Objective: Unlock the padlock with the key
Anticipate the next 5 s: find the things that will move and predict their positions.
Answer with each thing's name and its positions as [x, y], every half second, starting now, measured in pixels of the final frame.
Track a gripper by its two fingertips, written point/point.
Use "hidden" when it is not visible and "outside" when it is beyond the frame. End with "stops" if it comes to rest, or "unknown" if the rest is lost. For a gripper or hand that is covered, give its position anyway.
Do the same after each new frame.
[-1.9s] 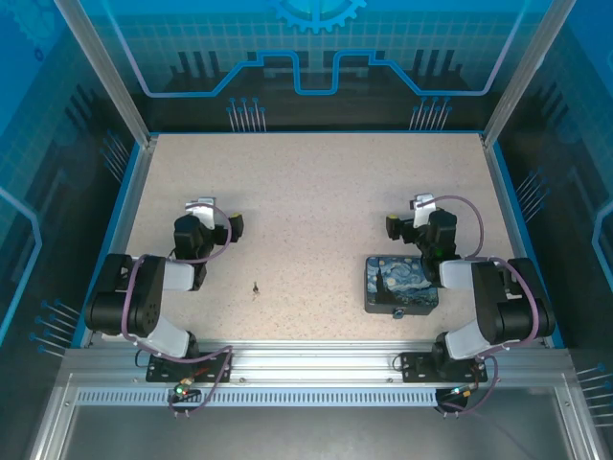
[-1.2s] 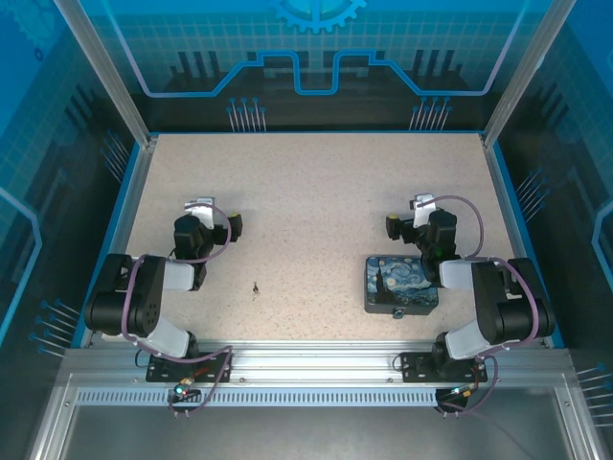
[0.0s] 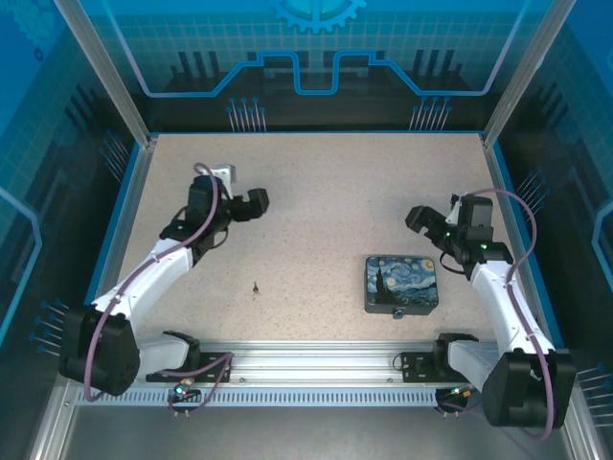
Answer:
Starry Night tin box: [401, 285] [401, 285] [382, 280] [359, 267] [331, 242] [330, 222] stops
small blue padlock: [397, 313] [397, 313] [378, 309] [355, 295] [329, 267] [329, 247] stops
robot's left gripper: [231, 198]/[262, 194] [285, 238]/[315, 234] [309, 253]/[338, 247] [314, 262]/[340, 251] [301, 234]/[320, 214] [299, 218]/[316, 197] [290, 211]/[311, 193] [252, 233]/[281, 220] [237, 289]/[266, 280] [246, 291]/[267, 286] [252, 291]/[266, 288]
robot's right gripper: [412, 217]/[437, 234] [419, 261]/[444, 286] [400, 268]/[425, 291] [360, 247]/[386, 268] [340, 219]/[363, 242] [342, 197]/[360, 222] [358, 183]/[379, 208] [357, 199]/[384, 214] [343, 249]/[369, 259] [343, 244]/[369, 254] [348, 242]/[374, 253]

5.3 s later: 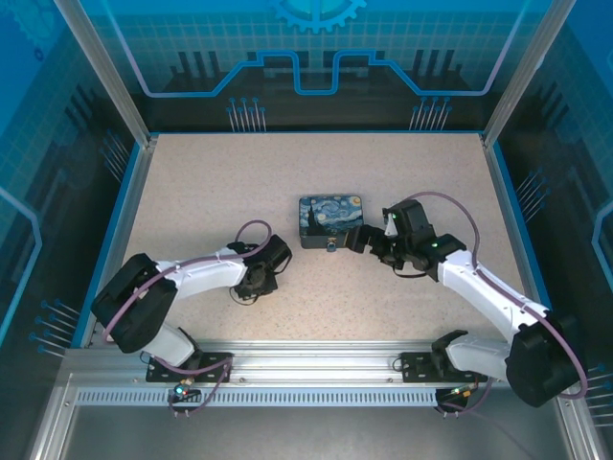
small metal key: hidden [278, 279] [324, 227] [329, 226] [333, 226] [335, 224] [335, 218] [335, 206] [331, 198] [327, 198] [324, 198]
robot's left gripper: [253, 291]/[261, 289] [276, 271]/[276, 271] [320, 227]/[320, 227] [329, 224]/[329, 224] [331, 230]/[332, 230] [331, 229]/[331, 229] [331, 229]/[331, 229] [305, 211]/[319, 209] [315, 215]/[324, 216] [322, 209]/[326, 210] [324, 207]/[325, 207]
robot's right gripper: [349, 242]/[376, 253] [357, 234]/[383, 247] [355, 225]/[369, 236] [350, 218]/[355, 223] [339, 212]/[343, 216] [336, 215]/[341, 219] [336, 217]/[336, 217] [341, 195]/[341, 196] [327, 196]/[327, 196] [318, 200]/[318, 200] [316, 194]/[320, 196]

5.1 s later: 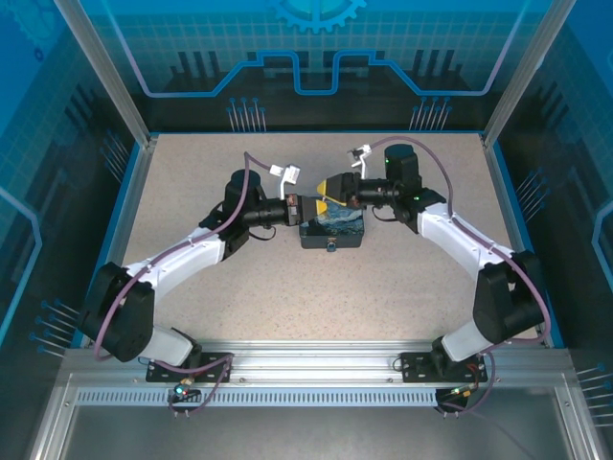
robot's left gripper: [324, 207]/[324, 207] [314, 201]/[314, 201] [318, 202]/[318, 201] [317, 202]/[321, 199] [316, 197]/[324, 191] [313, 199]/[320, 195] [315, 211]/[319, 201] [325, 210]/[322, 194] [324, 203]/[320, 191] stops
robot's right gripper: [319, 190]/[324, 194] [331, 201]/[336, 205] [322, 208]/[326, 210] [323, 205]/[323, 205] [325, 208]/[325, 208] [334, 210]/[334, 210] [335, 206]/[335, 206] [329, 199]/[329, 199] [332, 211]/[332, 211] [331, 201]/[331, 201] [323, 199]/[323, 199]

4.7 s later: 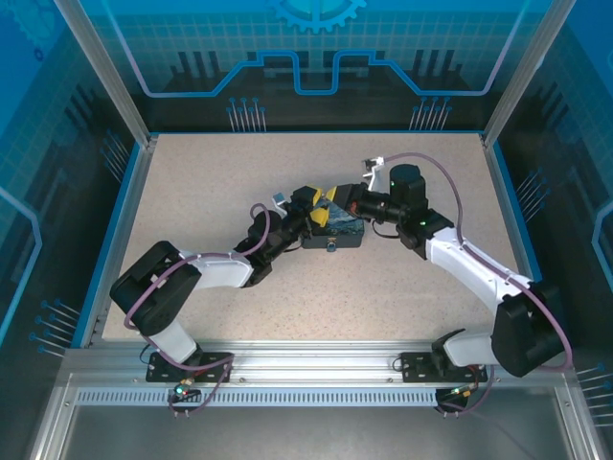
small metal key: [324, 196] [322, 203] [325, 208] [328, 210] [329, 208] [328, 203] [326, 204] [324, 205] [323, 206] [326, 207] [328, 204]
robot's right gripper: [329, 195]/[329, 195] [324, 203]/[324, 203] [331, 209]/[332, 209] [334, 213]/[335, 213] [336, 212]/[336, 212] [331, 197]/[331, 197] [324, 202]/[324, 202] [328, 209]/[328, 209] [330, 209]/[330, 209] [333, 209]/[333, 209] [350, 202]/[356, 208]

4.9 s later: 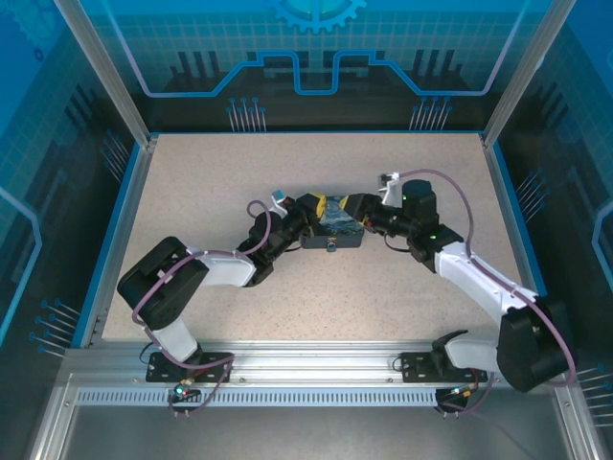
small metal key: [326, 205] [336, 198] [335, 201] [333, 201] [333, 204] [330, 206] [319, 205] [317, 204] [320, 204] [320, 196] [322, 196]
robot's left gripper: [322, 196]/[322, 196] [334, 187]/[334, 187] [335, 192]/[335, 192] [334, 191]/[335, 191] [314, 193]/[317, 182] [312, 203]/[317, 190] [316, 202]/[320, 192] [320, 201]/[321, 197] [320, 200]/[321, 199] [320, 189]/[320, 188] [321, 184]/[321, 184]
robot's right gripper: [341, 204]/[348, 210] [346, 203]/[351, 206] [336, 206]/[339, 208] [336, 205]/[336, 205] [340, 207]/[340, 207] [335, 206]/[335, 206] [324, 209]/[324, 209] [325, 207]/[325, 207] [322, 210]/[335, 202] [358, 197]/[369, 203] [342, 194]/[347, 203]

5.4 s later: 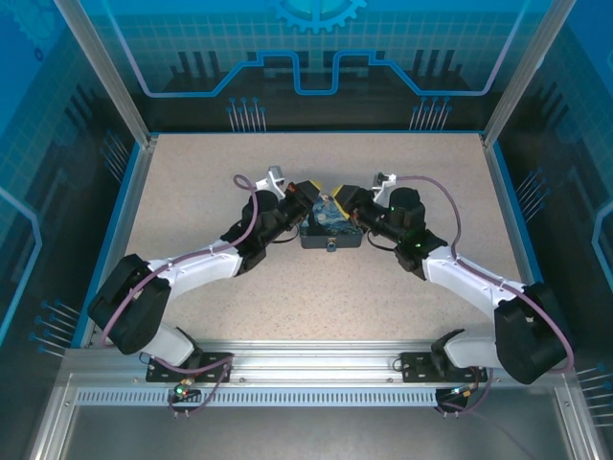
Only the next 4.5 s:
small metal key: [324, 195] [323, 195] [323, 195] [323, 195] [322, 195] [320, 195] [319, 196] [325, 196] [351, 193] [352, 198]
robot's left gripper: [319, 186]/[319, 186] [319, 185]/[319, 184] [319, 185]/[319, 184] [318, 185]/[319, 184] [317, 184]/[318, 184] [316, 182]/[316, 182] [314, 184]/[314, 183] [308, 193]/[313, 181] [280, 201]/[303, 187] [303, 252]/[329, 253]
robot's right gripper: [333, 192]/[336, 199] [326, 192]/[328, 197] [325, 191]/[326, 194] [325, 190]/[326, 194] [323, 192]/[324, 196] [323, 192]/[323, 195] [322, 194]/[322, 195] [326, 197]/[326, 197] [358, 191]/[358, 191] [354, 197]/[354, 197]

